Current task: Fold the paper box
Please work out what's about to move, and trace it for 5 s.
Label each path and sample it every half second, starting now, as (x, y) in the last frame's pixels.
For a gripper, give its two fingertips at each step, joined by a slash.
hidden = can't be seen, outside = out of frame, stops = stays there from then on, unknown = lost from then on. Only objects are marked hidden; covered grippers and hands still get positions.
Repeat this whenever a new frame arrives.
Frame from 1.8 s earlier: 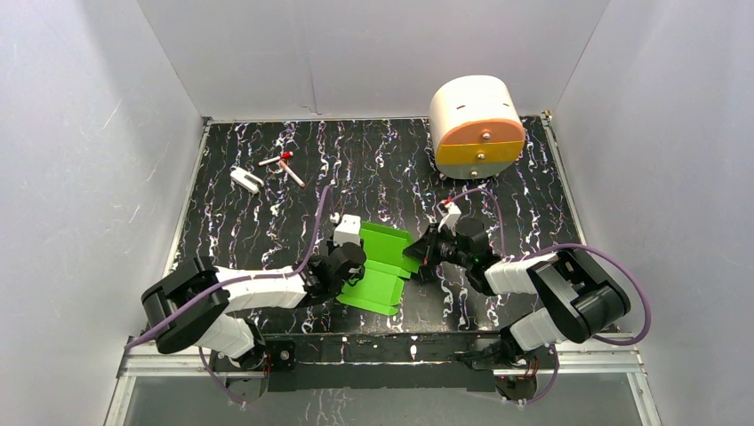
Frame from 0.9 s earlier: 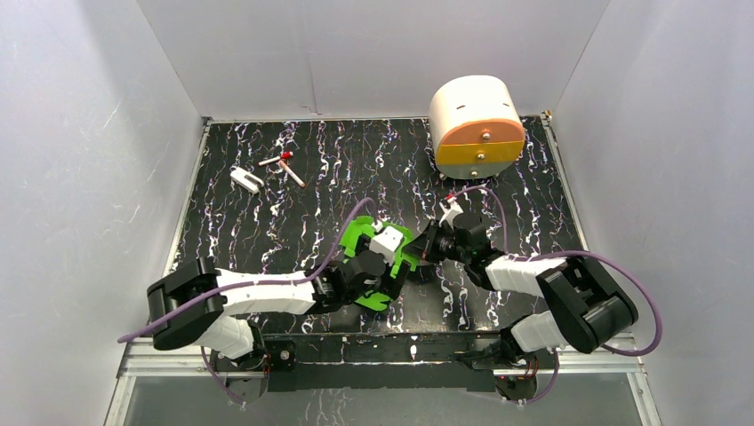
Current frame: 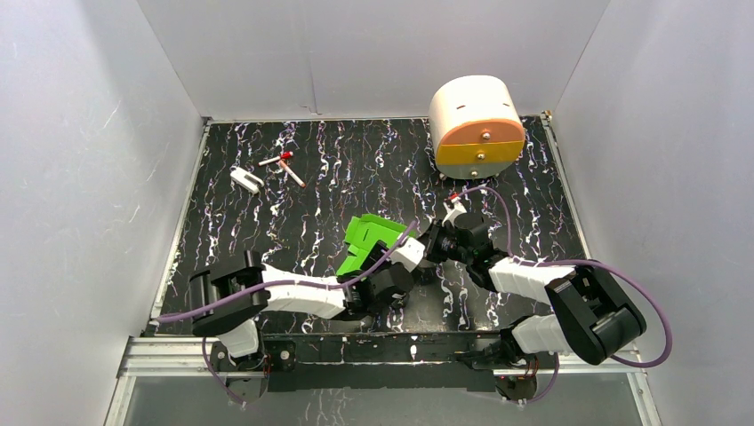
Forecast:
robot's left gripper: (381, 254)/(404, 269) (379, 254)/(397, 264) (368, 250)/(392, 260) (328, 220)/(355, 223) (326, 226)/(346, 228) (339, 233)/(347, 234) (346, 232)/(348, 233) (351, 240)/(353, 240) (345, 240)/(347, 240) stops
robot's right gripper: (406, 246)/(406, 246) (407, 247)/(407, 247) (407, 248)/(407, 248) (408, 247)/(408, 247) (405, 248)/(405, 248) (403, 248)/(403, 248) (404, 244)/(404, 244) (404, 246)/(404, 246) (401, 246)/(410, 241) (395, 231)/(414, 213) (392, 232)/(411, 210)

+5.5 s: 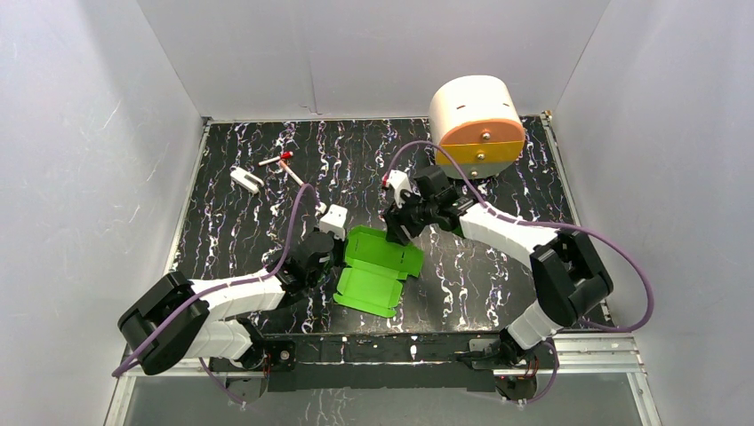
robot's left gripper: (346, 238)/(348, 239) (347, 237)/(348, 238) (348, 233)/(350, 234) (337, 246)/(345, 249) (306, 231)/(317, 230) (323, 241)/(333, 242) (338, 245)/(347, 248) (346, 250)/(354, 255) (347, 250)/(356, 257) (352, 255)/(361, 263) (352, 256)/(360, 263)
robot's right gripper: (386, 238)/(398, 223) (385, 237)/(385, 237) (383, 231)/(383, 231) (380, 243)/(380, 243) (378, 242)/(378, 242) (378, 240)/(378, 240) (379, 241)/(379, 241) (381, 243)/(381, 243) (383, 245)/(383, 245) stops

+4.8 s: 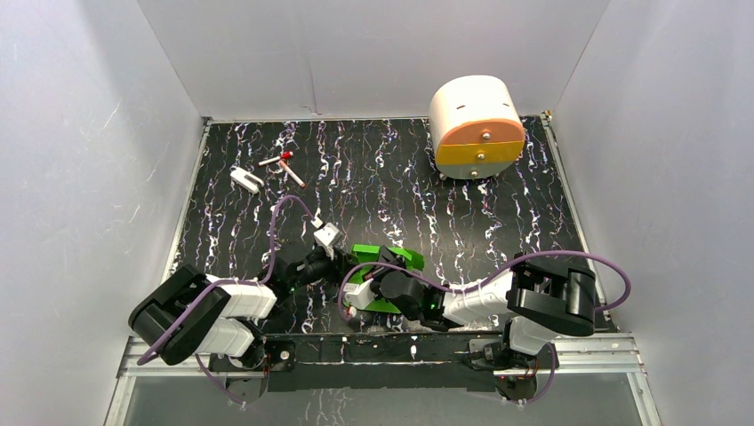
robot's left gripper: (352, 256)/(362, 264) (352, 255)/(362, 264) (336, 241)/(348, 250) (324, 244)/(335, 247) (338, 251)/(346, 256) (346, 256)/(352, 261) (348, 257)/(354, 262) (353, 259)/(359, 266) (354, 257)/(359, 263) (356, 254)/(361, 257) (356, 247)/(360, 248)

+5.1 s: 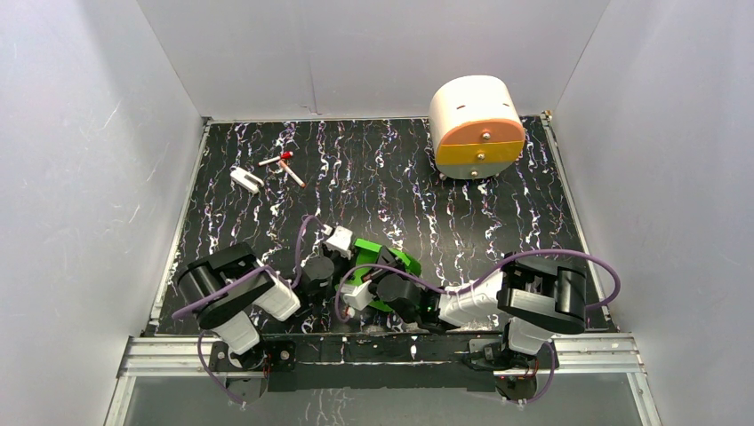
green paper box: (382, 275) (377, 272) (374, 269) (373, 271) (373, 273) (373, 273) (373, 270) (373, 270) (372, 270) (368, 273) (366, 273)
robot's left gripper: (356, 244)/(359, 246) (357, 242)/(360, 243) (354, 239)/(356, 240) (360, 241)/(362, 243) (361, 242)/(363, 244) (358, 240)/(361, 241) (356, 236)/(359, 237) (355, 235)/(358, 235) (346, 239)/(354, 240) (328, 240)/(347, 244) (322, 238)/(345, 240)
robot's right gripper: (380, 249)/(380, 249) (379, 251)/(379, 250) (383, 259)/(389, 236) (379, 222)/(397, 204) (368, 236)/(381, 231) (366, 243)/(372, 241) (366, 241)/(372, 239) (365, 239)/(371, 237) (364, 239)/(370, 237) (368, 238)/(376, 235) (376, 228)/(389, 221)

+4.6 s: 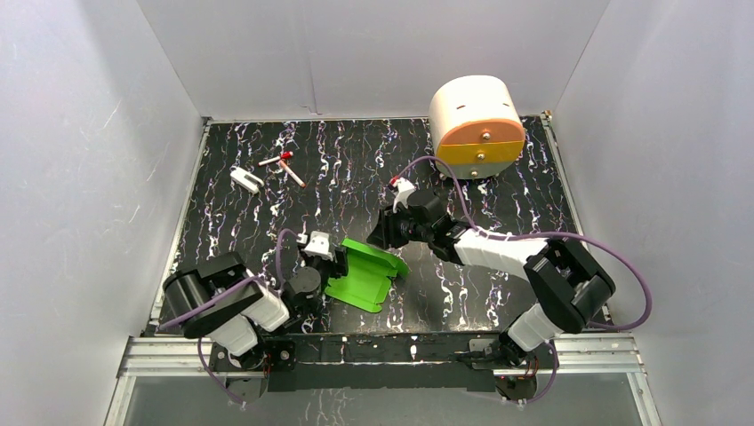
robot's left gripper: (327, 239)/(347, 243) (323, 241)/(347, 243) (349, 270)/(369, 272) (366, 278)/(385, 284) (373, 271)/(392, 278) (370, 267)/(389, 281) (377, 266)/(402, 283) (374, 262)/(392, 272) (376, 261)/(386, 266) (373, 270)/(385, 275) (370, 264)/(391, 271)
robot's right gripper: (368, 238)/(377, 235) (381, 230)/(394, 223) (403, 259)/(416, 251) (400, 279)/(411, 268) (399, 273)/(403, 269) (403, 268)/(403, 268) stops

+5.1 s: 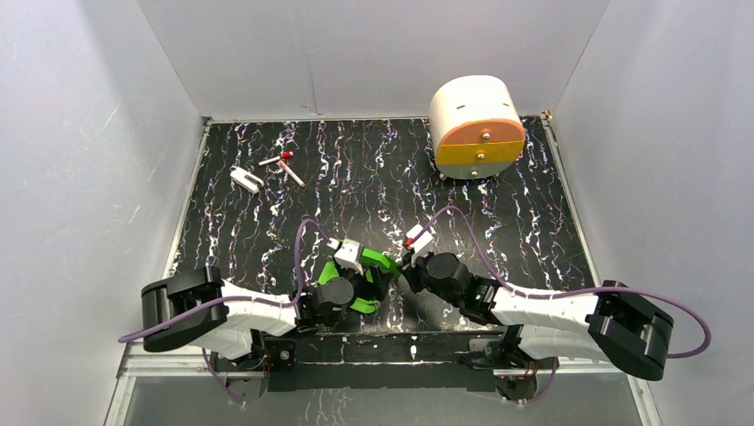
green paper box: (357, 277) (355, 277) (349, 268) (348, 268) (346, 265) (343, 258) (340, 250) (340, 244) stops
robot's left gripper: (370, 263)/(392, 270) (369, 256)/(382, 259) (375, 258)/(377, 258) (374, 256)/(376, 256) (375, 257)/(376, 258) (375, 258)/(376, 258) (373, 256)/(375, 257) (364, 254)/(373, 256) (337, 239)/(351, 237) (348, 223)/(355, 218) (359, 228)/(362, 225)
robot's right gripper: (398, 265)/(398, 265) (395, 265)/(395, 265) (392, 265)/(392, 264) (393, 266)/(401, 258) (400, 267)/(406, 262) (379, 269)/(385, 262) (373, 267)/(380, 258) (372, 266)/(379, 257) (372, 267)/(379, 258) stops

